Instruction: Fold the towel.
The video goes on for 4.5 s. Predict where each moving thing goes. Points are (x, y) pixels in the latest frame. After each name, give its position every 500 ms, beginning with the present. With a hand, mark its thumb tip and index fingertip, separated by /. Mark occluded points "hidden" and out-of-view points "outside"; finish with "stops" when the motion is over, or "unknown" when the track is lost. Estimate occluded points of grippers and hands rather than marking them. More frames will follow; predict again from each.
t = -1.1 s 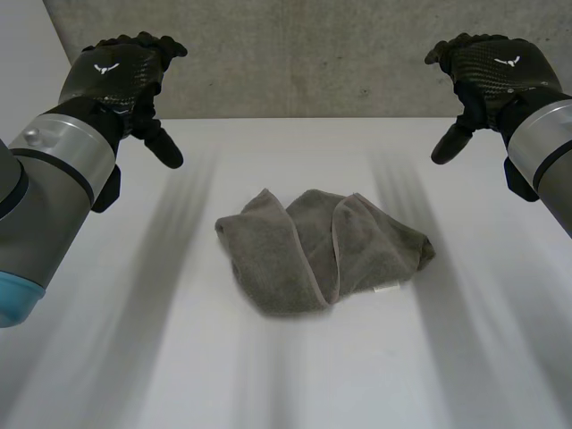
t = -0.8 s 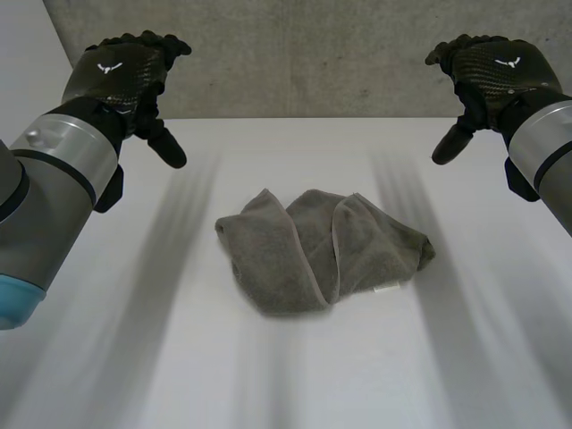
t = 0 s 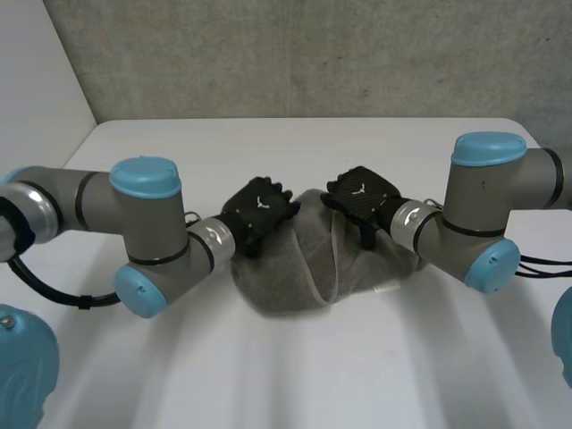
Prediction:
gray towel: (319, 252) (319, 111) (282, 208) (286, 220) (290, 233) (293, 245) (293, 244) (282, 247) (263, 254) (243, 261)
left robot hand: (253, 252)/(298, 206) (231, 52)/(243, 16) (219, 209)/(226, 170) (225, 233)/(234, 200) (230, 257)/(243, 231) (236, 281)/(251, 261) (242, 286)/(262, 265) (225, 261)/(245, 241) (191, 214)/(209, 196) (157, 167)/(173, 152)
right robot hand: (367, 246)/(324, 199) (416, 38)/(401, 7) (361, 206)/(345, 181) (376, 226)/(360, 203) (391, 247)/(375, 226) (407, 267)/(390, 248) (407, 268)/(390, 248) (383, 282)/(364, 251) (343, 305)/(321, 256) (303, 329)/(277, 261)

